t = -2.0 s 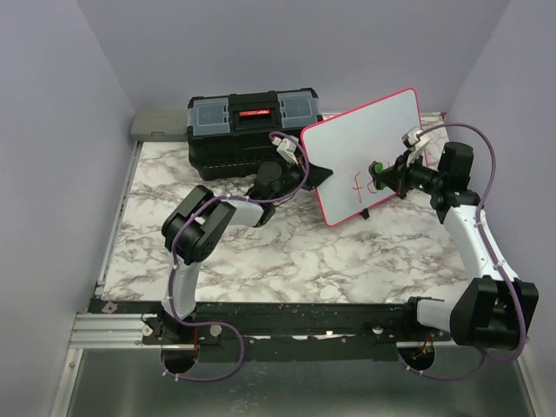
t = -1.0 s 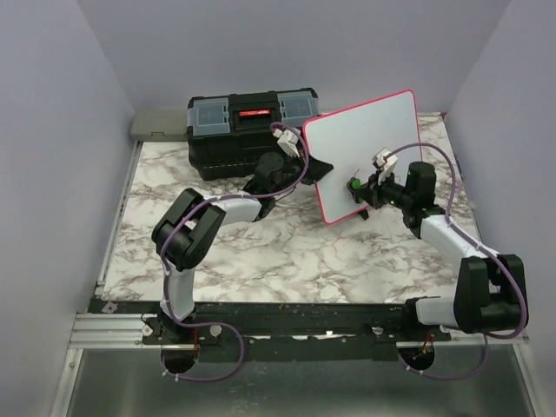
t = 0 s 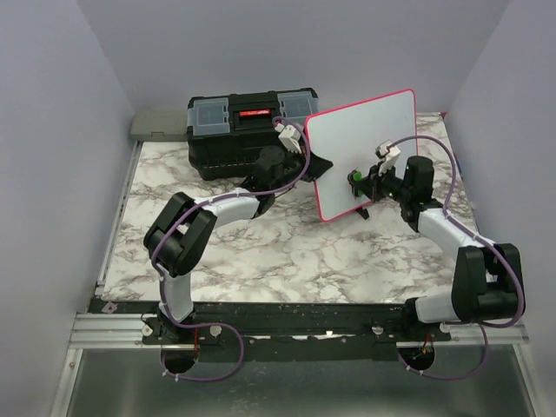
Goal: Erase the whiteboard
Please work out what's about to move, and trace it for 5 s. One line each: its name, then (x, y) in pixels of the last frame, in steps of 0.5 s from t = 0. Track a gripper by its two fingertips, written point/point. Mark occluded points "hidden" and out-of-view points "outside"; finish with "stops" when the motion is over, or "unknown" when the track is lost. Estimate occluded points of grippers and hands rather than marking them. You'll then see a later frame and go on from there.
green and black eraser: (356, 182) (363, 173) (361, 171) (358, 171) (362, 174) (361, 176) (350, 190) (361, 183) (362, 186) (362, 188) (355, 200)
robot's right gripper: (356, 182)/(357, 181) (362, 174)/(363, 173) (361, 171)/(362, 170) (357, 172)/(358, 172) (357, 175)/(358, 175) (360, 177)/(362, 177) (350, 191)/(351, 190) (361, 184)/(363, 183) (351, 201)/(352, 200) (362, 191)/(363, 190) (353, 200)/(353, 199)

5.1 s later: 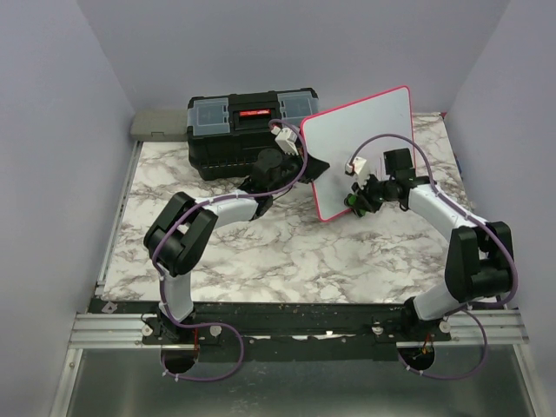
green and black eraser: (354, 203) (361, 202) (353, 202) (359, 203) (371, 195) (368, 193) (365, 192) (367, 192) (375, 188) (377, 182) (378, 189)
robot's right gripper: (353, 205)/(354, 204) (363, 203)/(364, 201) (352, 202)/(352, 201) (366, 201)/(367, 200) (368, 196)/(369, 195) (370, 182)/(371, 182) (363, 191)/(364, 190) (372, 190)/(373, 190) (370, 191)/(371, 190) (377, 182)/(379, 181) (377, 184)/(378, 183)

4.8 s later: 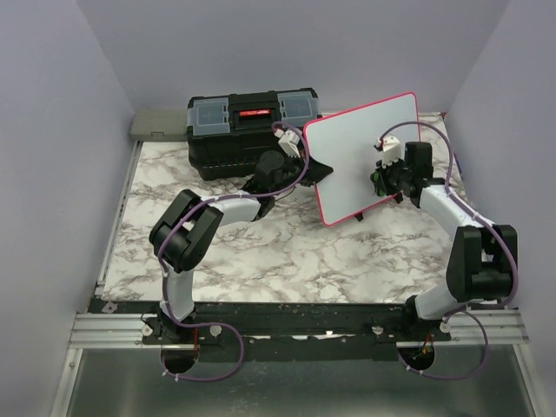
green and black eraser: (378, 182) (379, 200) (380, 203) (386, 186) (377, 198) (381, 192) (385, 185) (388, 181) (383, 200) (391, 184) (395, 176)
robot's right gripper: (377, 183)/(378, 182) (376, 200)/(377, 199) (379, 203)/(380, 203) (386, 186)/(387, 185) (374, 198)/(375, 198) (390, 200)/(392, 199) (383, 192)/(385, 192) (386, 180)/(388, 179) (381, 202)/(382, 202) (387, 185)/(388, 185) (393, 175)/(395, 175)

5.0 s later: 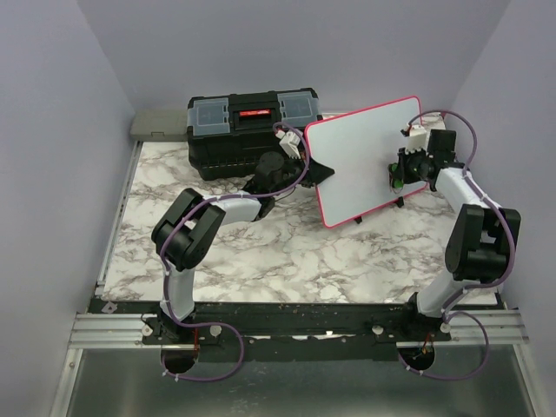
green and black eraser: (395, 176) (399, 176) (400, 180) (397, 185) (394, 186) (392, 184) (403, 182) (394, 191) (409, 188) (388, 196) (386, 195)
robot's right gripper: (393, 175)/(394, 175) (385, 189)/(386, 189) (400, 176)/(401, 176) (390, 190)/(391, 190) (401, 178)/(402, 178) (387, 186)/(388, 186) (407, 181)/(408, 181) (386, 192)/(387, 192) (408, 186)/(409, 187) (386, 195)/(386, 195) (400, 197)/(401, 197)

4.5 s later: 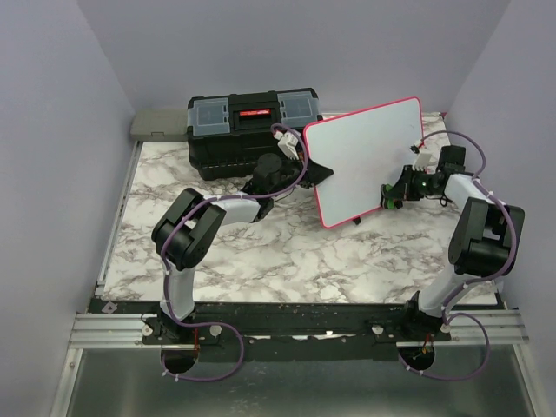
pink-framed whiteboard: (367, 159) (366, 158) (366, 156) (363, 155) (356, 153) (354, 153) (356, 158) (357, 161) stops
green and black eraser: (388, 196) (386, 195) (384, 194) (387, 190) (390, 185) (376, 191) (386, 182) (390, 182) (393, 185) (399, 183) (389, 186)
robot's left gripper: (332, 170)/(332, 170) (333, 171)/(333, 171) (333, 170)/(333, 170) (330, 168)/(330, 168) (324, 164)/(324, 164) (322, 163)/(322, 163) (322, 165)/(322, 165) stops
robot's right gripper: (386, 195)/(387, 195) (400, 197)/(401, 198) (388, 192)/(389, 193) (392, 188)/(394, 188) (392, 182)/(393, 183) (369, 192)/(369, 192) (386, 182)/(387, 182) (392, 173)/(393, 173) (389, 189)/(391, 189) (401, 181)/(402, 180) (386, 186)/(387, 185)

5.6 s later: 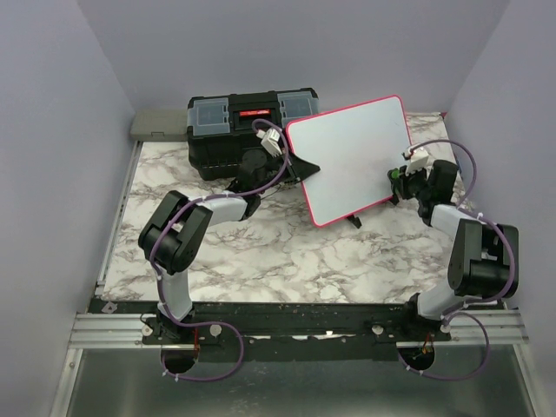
green and black eraser: (394, 180) (393, 178) (379, 178) (357, 181) (343, 183) (329, 185) (326, 183) (326, 179) (333, 169) (351, 150) (319, 163)
robot's left gripper: (318, 166)/(318, 166) (317, 164)/(317, 164) (316, 164)/(316, 164) (316, 163)/(316, 163) (316, 166)/(316, 166) (316, 166)/(316, 166) (321, 172)/(321, 172) (320, 173)/(320, 173) (321, 177)/(321, 177) stops
robot's right gripper: (396, 180)/(398, 179) (401, 175)/(403, 174) (372, 178)/(373, 177) (365, 172)/(366, 171) (371, 167)/(372, 167) (324, 185)/(325, 184) (358, 167)/(359, 166) (343, 167)/(345, 167) (329, 177)/(330, 176) (358, 146)/(359, 145) (316, 166)/(317, 165)

